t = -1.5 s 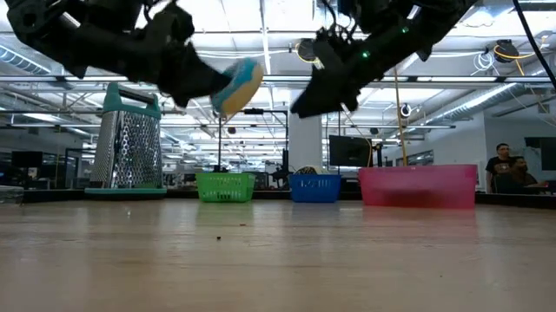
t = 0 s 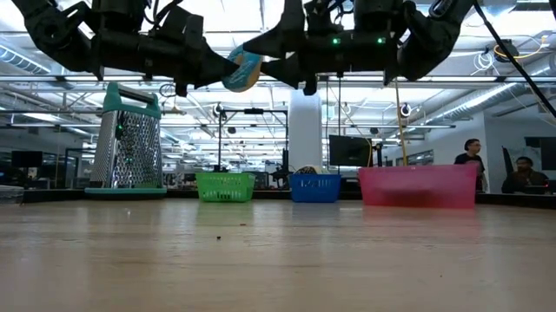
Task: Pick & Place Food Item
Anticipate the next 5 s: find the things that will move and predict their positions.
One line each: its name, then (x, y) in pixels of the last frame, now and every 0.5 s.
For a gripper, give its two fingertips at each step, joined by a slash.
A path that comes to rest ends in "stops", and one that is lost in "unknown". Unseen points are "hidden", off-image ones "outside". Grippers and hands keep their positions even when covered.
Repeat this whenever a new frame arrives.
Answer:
round teal and orange food item: (242, 68) (244, 73) (246, 77) (258, 95) (285, 133) (307, 164) (307, 171) (310, 177) stops
robot's left gripper: (240, 73)/(242, 70) (242, 71)/(243, 68) (241, 72)/(244, 68) (221, 46)/(226, 29) (200, 74)/(208, 63) (203, 87)/(212, 77) (204, 86)/(213, 76) (204, 86)/(213, 76) (190, 88)/(198, 79) (135, 55)/(128, 33) (145, 76)/(134, 55)
robot's right gripper: (248, 47)/(258, 66) (249, 64)/(261, 79) (253, 69)/(256, 73) (256, 84)/(257, 85) (309, 126)/(310, 126) (309, 162)/(309, 163) (309, 168)/(313, 168) (308, 165)/(318, 168) (324, 109)/(333, 115) (395, 68)/(401, 79) (415, 55)/(417, 69)

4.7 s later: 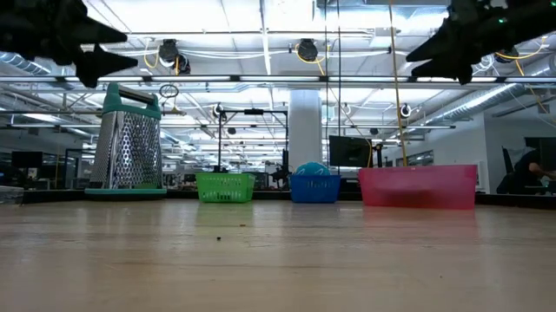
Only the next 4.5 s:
robot's left gripper: (138, 60)/(128, 37) (146, 79)/(134, 59) (148, 82)/(138, 67) stops
robot's right gripper: (405, 58)/(409, 71) (415, 54)/(415, 70) (411, 88)/(410, 101) (435, 52)/(420, 69) (442, 42)/(427, 57) (438, 81)/(424, 93) stops

